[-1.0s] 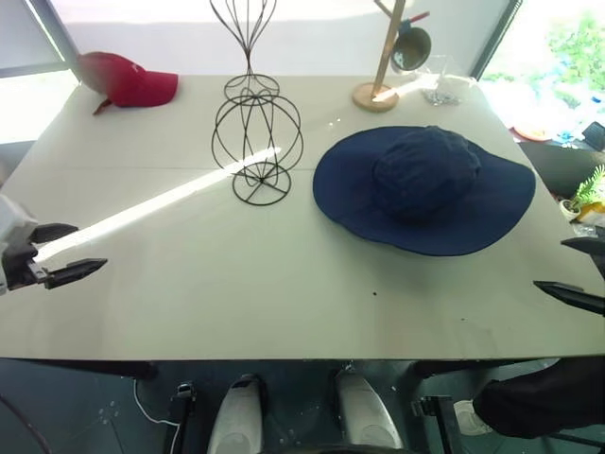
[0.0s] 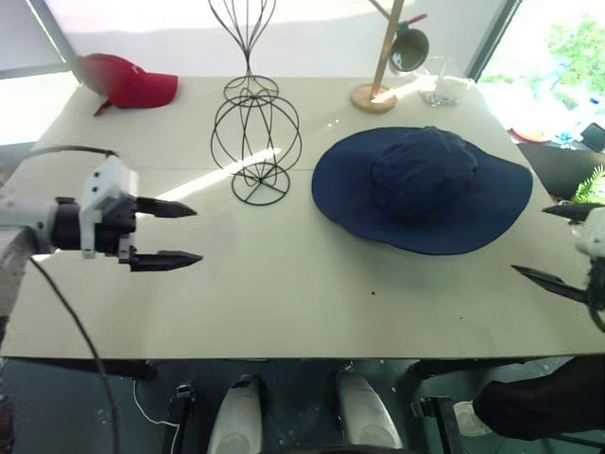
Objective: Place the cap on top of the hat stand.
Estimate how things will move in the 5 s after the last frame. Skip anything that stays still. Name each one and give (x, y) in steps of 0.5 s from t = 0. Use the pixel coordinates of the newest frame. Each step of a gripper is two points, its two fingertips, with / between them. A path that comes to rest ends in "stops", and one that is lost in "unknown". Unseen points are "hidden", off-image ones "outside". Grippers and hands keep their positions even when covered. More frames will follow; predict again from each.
navy wide-brim hat: (423, 190) (423, 190) (423, 190) (417, 146) (412, 102) (328, 73) (250, 54) (197, 55) (159, 91) (147, 125) (142, 102)
left gripper: (198, 213)/(203, 257) (230, 209)/(232, 255) (249, 205)/(250, 252) (226, 185)/(236, 230) (204, 165)/(222, 208) (149, 150)/(178, 190) (106, 147)/(143, 183) (70, 147)/(113, 179) (24, 151)/(72, 177) (0, 151)/(47, 176) (0, 152)/(48, 178)
right gripper: (542, 210)/(510, 265) (487, 213)/(459, 256) (436, 220)/(414, 248) (430, 176)/(418, 192) (424, 132)/(423, 137) (354, 90)/(352, 96) (280, 66)/(279, 72) (231, 68)/(230, 74) (205, 115)/(205, 119) (203, 173)/(204, 178) (187, 125)/(188, 130)

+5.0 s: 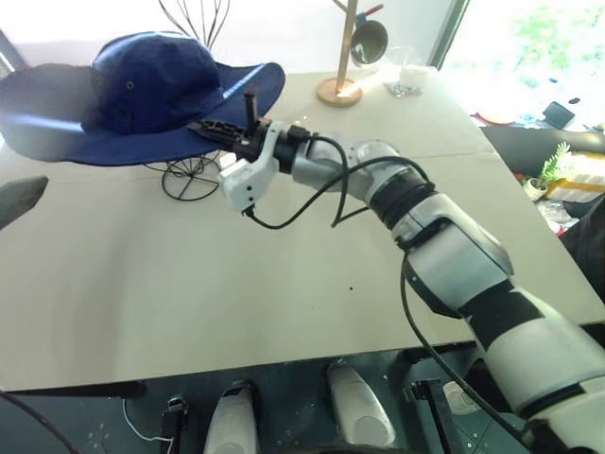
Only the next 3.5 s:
navy wide-brim hat: (142, 102) (156, 117) (154, 124) (154, 124) (147, 114) (147, 113) (150, 125) (150, 125)
right gripper: (187, 125)/(188, 130) (211, 159)/(212, 164) (215, 149)/(216, 155) (217, 139)/(221, 160) (224, 149)/(226, 155) (222, 147)/(224, 152) (230, 125)/(234, 168) (296, 145)/(297, 187)

